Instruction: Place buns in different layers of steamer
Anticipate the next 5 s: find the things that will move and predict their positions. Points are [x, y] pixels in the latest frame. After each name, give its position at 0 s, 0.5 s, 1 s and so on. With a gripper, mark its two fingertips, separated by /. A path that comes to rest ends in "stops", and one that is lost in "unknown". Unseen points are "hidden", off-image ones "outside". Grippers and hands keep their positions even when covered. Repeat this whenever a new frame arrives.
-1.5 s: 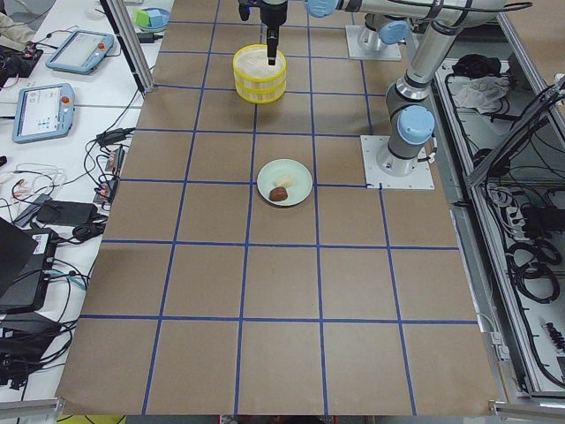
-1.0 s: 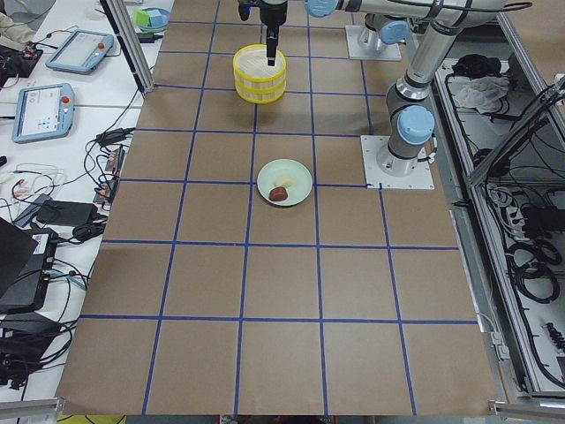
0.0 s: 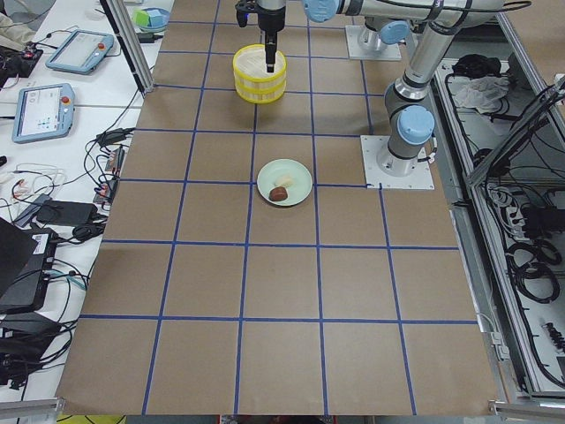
white bun: [284, 180] [284, 180] [284, 180] [284, 180] [284, 180] [284, 180] [284, 180] [284, 180] [284, 180] [282, 172] [279, 164]
yellow steamer layer: [260, 68] [260, 68] [260, 67] [259, 65] [259, 54] [259, 44] [260, 31] [267, 9] [271, 5] stops
robot's left gripper: [271, 73]/[271, 56] [270, 78]/[270, 61] [273, 112]/[271, 94] [273, 136]/[269, 118] [275, 156]/[269, 139] [281, 174]/[275, 158] [280, 182]/[274, 166] [280, 183]/[275, 168] [282, 183]/[277, 169] [284, 181]/[282, 173] [283, 171]/[282, 170]
robot's right gripper: outside [274, 19]/[274, 7] [265, 47]/[266, 35] [262, 55]/[263, 45] [262, 51]/[262, 50] [259, 40]/[259, 38] [264, 15]/[264, 14] outside outside stops

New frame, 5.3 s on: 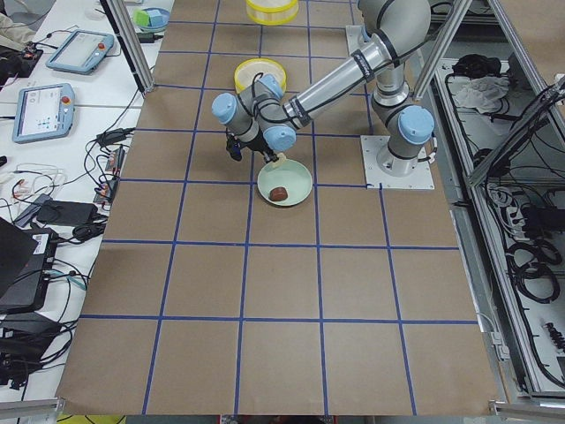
white bun: [278, 160] [269, 123] [260, 87] [258, 77] [257, 77] [255, 78] [253, 79] hidden hidden hidden hidden
yellow steamer layer: [272, 5] [272, 5] [272, 5] [272, 5] [272, 5] [271, 5] [269, 8] [260, 27] [251, 47] [252, 57] [255, 60]
robot's left gripper: [277, 160]/[276, 159] [263, 120]/[263, 119] [259, 85]/[259, 84] [262, 72]/[261, 71] [257, 72]/[257, 71] [257, 74]/[254, 68] [258, 82]/[249, 65] [249, 102]/[243, 84] [255, 135]/[251, 118] [271, 170]/[266, 151] [281, 187]/[276, 169]
robot's right gripper: outside outside outside outside outside outside outside [265, 2]/[266, 1] [256, 35]/[257, 34] [258, 43]/[259, 42] [260, 45]/[260, 44]

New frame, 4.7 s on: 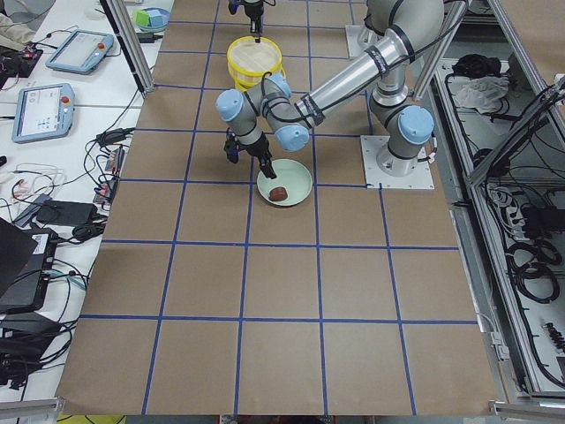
brown bun: [278, 193] [278, 193] [278, 193] [278, 193] [277, 192] [271, 184] [261, 163] [253, 133] [248, 101] [246, 77] [251, 67]
yellow steamer layer: [254, 59] [255, 61] [257, 63] [258, 64] [258, 66] [259, 67] stops
robot's left gripper: [275, 178]/[271, 159] [282, 193]/[278, 175] [283, 197]/[279, 180] [283, 200]/[280, 183] [280, 197]/[278, 189] [274, 189]/[273, 186] [260, 166]/[260, 163] [256, 142]/[256, 140] [247, 106]/[247, 104] [251, 72]/[251, 70] [259, 50]/[258, 48]
robot's right gripper: [259, 44]/[259, 43] [260, 46]/[260, 45] [261, 47]/[261, 46] [261, 48]/[261, 47] [262, 50]/[262, 49] [262, 51]/[262, 50] [264, 52]/[264, 51] [263, 53]/[264, 47] [260, 24]/[263, 12] outside outside

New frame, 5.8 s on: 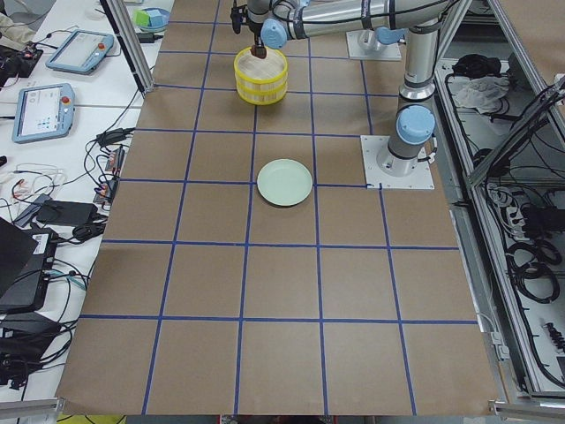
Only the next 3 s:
robot's left gripper: [260, 54]/[259, 41] [257, 54]/[256, 34] [247, 63]/[247, 43] [250, 67]/[251, 51] [255, 71]/[256, 53] [261, 72]/[261, 54] [264, 74]/[264, 55]

